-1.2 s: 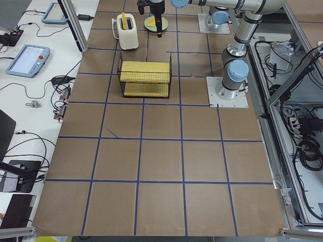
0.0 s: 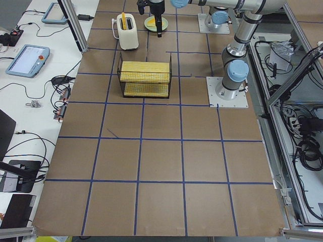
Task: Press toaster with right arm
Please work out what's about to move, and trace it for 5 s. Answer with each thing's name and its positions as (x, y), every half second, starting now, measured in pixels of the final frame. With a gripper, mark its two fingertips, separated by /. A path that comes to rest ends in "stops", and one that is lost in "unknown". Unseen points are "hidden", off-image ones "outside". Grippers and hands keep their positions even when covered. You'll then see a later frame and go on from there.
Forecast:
left gripper: outside outside outside outside outside (123, 12)/(123, 11) (123, 14)/(123, 13) (123, 16)/(123, 15) (123, 17)/(123, 16) stops

